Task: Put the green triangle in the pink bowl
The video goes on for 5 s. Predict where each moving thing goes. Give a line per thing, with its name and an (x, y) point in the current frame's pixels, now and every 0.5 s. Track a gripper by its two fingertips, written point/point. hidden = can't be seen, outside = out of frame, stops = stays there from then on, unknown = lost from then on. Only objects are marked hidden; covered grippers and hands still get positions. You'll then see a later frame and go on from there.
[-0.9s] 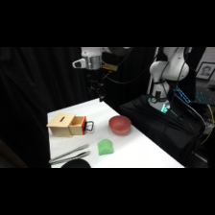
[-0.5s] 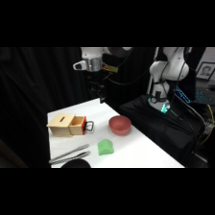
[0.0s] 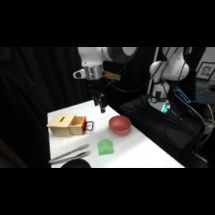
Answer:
green triangle block: (106, 147) (106, 147) (106, 147) (106, 147) (106, 147) (106, 147) (106, 147) (106, 147) (107, 146) (108, 145) (110, 143)
black robot gripper: (103, 112)/(96, 105) (99, 123)/(94, 115) (100, 133)/(96, 123) (104, 139)/(100, 129) (106, 144)/(102, 134) (105, 148)/(102, 137) (103, 150)/(100, 140) (103, 151)/(101, 141) (106, 150)/(104, 143) (108, 148)/(107, 143) (110, 144)/(109, 140)

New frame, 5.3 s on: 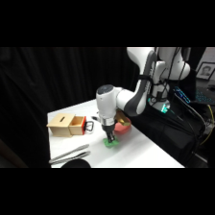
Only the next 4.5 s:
green triangle block: (111, 142) (110, 135) (112, 125) (115, 120) (118, 119) (118, 119) (119, 122) (119, 126) stops
black robot gripper: (111, 142)/(110, 139) (109, 136)/(108, 133) (111, 126)/(110, 124) (115, 121)/(114, 118) (118, 119)/(116, 117) (118, 120)/(117, 117) (119, 122)/(116, 117) (120, 123)/(114, 117) (121, 119)/(114, 113) (120, 109)/(112, 104)

